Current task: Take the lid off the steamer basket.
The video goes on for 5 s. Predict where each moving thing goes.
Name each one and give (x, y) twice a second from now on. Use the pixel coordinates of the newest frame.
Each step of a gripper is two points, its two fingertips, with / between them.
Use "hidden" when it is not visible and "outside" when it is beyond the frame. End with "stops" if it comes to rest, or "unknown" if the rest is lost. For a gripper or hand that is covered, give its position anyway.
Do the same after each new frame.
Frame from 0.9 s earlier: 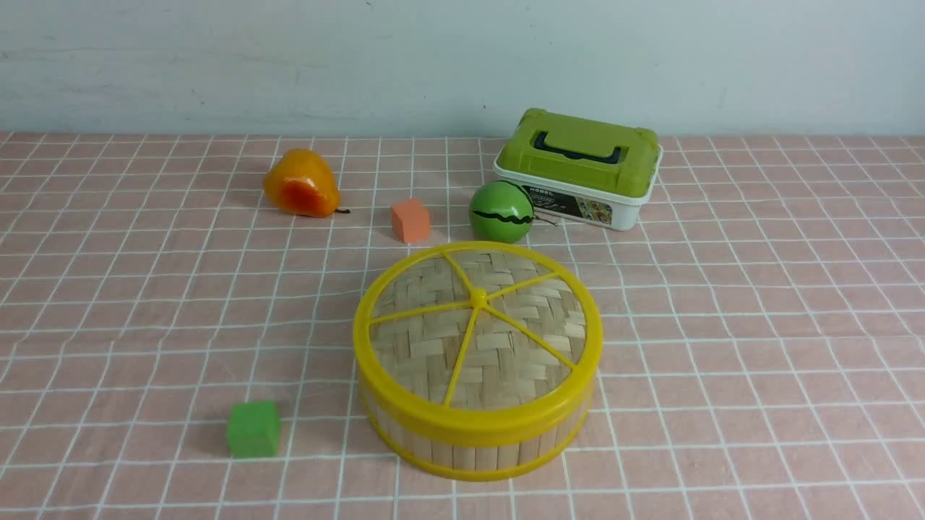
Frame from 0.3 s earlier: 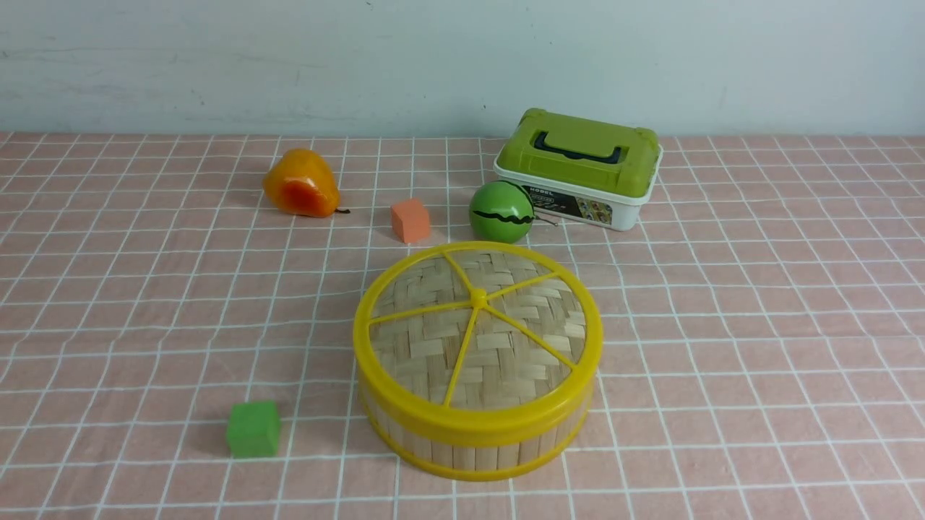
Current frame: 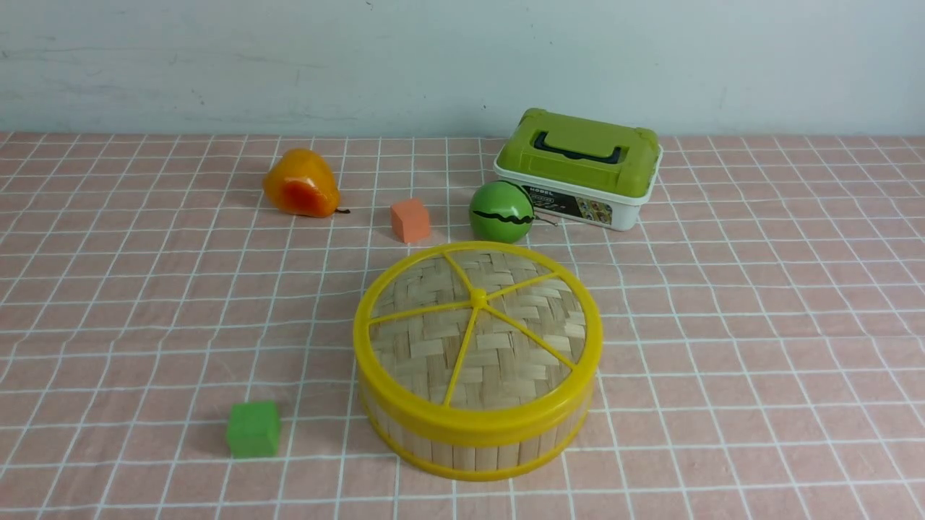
yellow-rimmed woven steamer lid: (478, 339) (478, 339) (478, 339) (478, 339) (478, 339) (478, 339) (478, 339) (480, 325) (776, 261) (756, 370) (747, 378)
robot's right gripper: outside outside outside outside (786, 275)/(788, 273) (543, 254)/(558, 243) (431, 289)/(471, 272) (448, 274)/(458, 270) (735, 200)/(746, 198) (732, 313)/(742, 313) (715, 299)/(762, 298)

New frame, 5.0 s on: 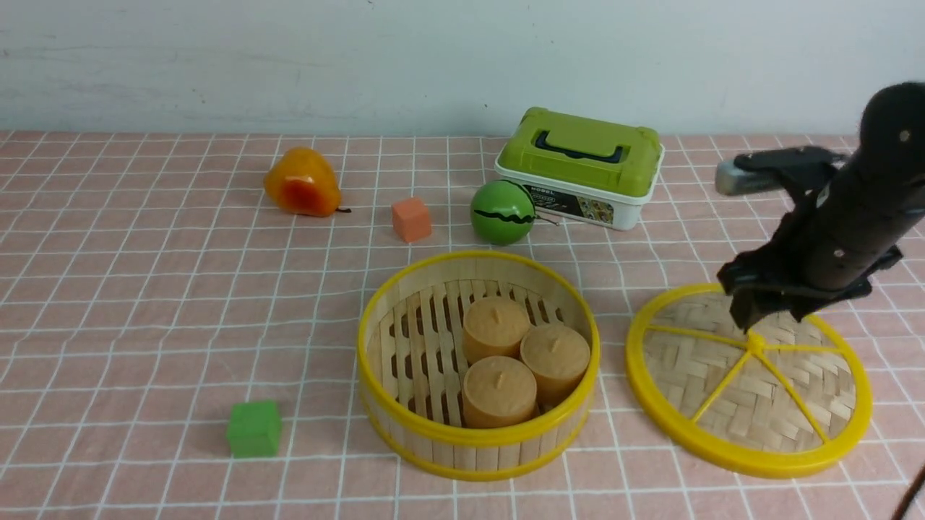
robot's right gripper: (715, 299)/(762, 298) outside outside outside outside outside outside outside stops

